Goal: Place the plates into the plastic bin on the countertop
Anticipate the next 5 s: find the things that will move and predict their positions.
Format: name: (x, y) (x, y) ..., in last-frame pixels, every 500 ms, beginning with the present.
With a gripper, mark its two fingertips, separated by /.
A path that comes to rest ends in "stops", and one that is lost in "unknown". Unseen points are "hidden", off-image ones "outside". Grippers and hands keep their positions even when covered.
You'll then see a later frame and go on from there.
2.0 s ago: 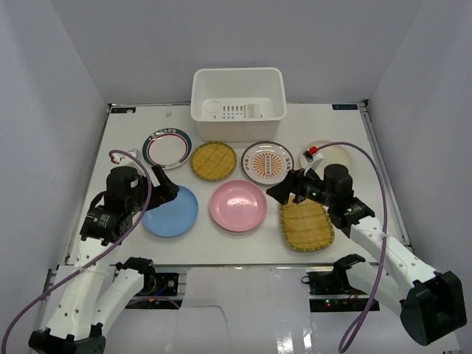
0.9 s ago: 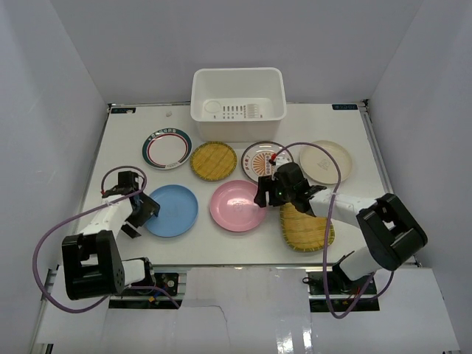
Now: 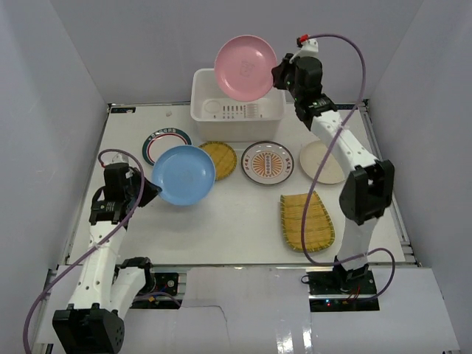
pink plate: (246, 68) (246, 104) (242, 109) (241, 110) hidden hidden hidden hidden hidden hidden hidden
blue plate: (184, 175) (212, 93) (234, 92) (240, 108) stops
orange sunburst plate: (267, 163) (267, 163) (267, 163) (266, 163) (265, 155) (275, 119) (245, 83) (232, 110) (232, 112) (232, 112) hidden
green-rimmed white plate: (167, 148) (167, 148) (167, 148) (167, 148) (167, 148) (167, 148) (169, 146) (164, 146) (214, 103) (236, 91) (234, 108)
left gripper: (160, 187)/(159, 192) (188, 105)/(186, 109) (212, 94)/(212, 99) (203, 77)/(220, 99) (155, 131)/(174, 150) (154, 153)/(148, 173) (150, 155)/(148, 160) (145, 154)/(143, 159) (191, 106)/(189, 111) (217, 85)/(217, 89) (202, 68)/(226, 88)
right gripper: (273, 70)/(274, 76) (257, 97)/(268, 103) (283, 150)/(292, 157) (282, 175)/(295, 182) (285, 165)/(288, 169) (300, 130)/(303, 135) (266, 86)/(269, 91) (246, 96)/(259, 102) (290, 128)/(299, 139) (301, 170)/(315, 184) (313, 195)/(324, 203)

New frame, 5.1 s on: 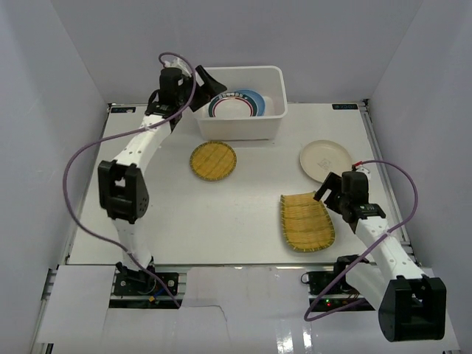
oblong bamboo plate: (307, 222) (287, 225) (274, 195) (251, 78) (237, 81) (233, 100) (230, 107) (225, 107) stops
round bamboo plate: (213, 161) (213, 161) (213, 161) (213, 160) (215, 147) (217, 123) (237, 91) (242, 98) (236, 101) stops
cream plate: (326, 162) (326, 162) (326, 162) (326, 162) (326, 162) (326, 162) (326, 162) (326, 162) (326, 153) (295, 91) (233, 79)
left gripper: (200, 66)/(226, 88) (170, 151)/(191, 174) (177, 152)/(196, 172) (201, 158)/(192, 170) (197, 148)/(196, 152) (196, 122)/(195, 126) (218, 88)/(218, 93) (207, 64)/(233, 82) (172, 102)/(206, 118) (178, 161)/(200, 180) (181, 171)/(202, 190)
right gripper: (315, 198)/(325, 204) (299, 217)/(311, 223) (290, 193)/(294, 197) (268, 80)/(272, 85) (265, 75)/(269, 83) (289, 80)/(294, 94) (337, 147)/(344, 162) (345, 172)/(353, 182) (340, 171)/(344, 176) (312, 110)/(315, 116) (258, 86)/(264, 95)

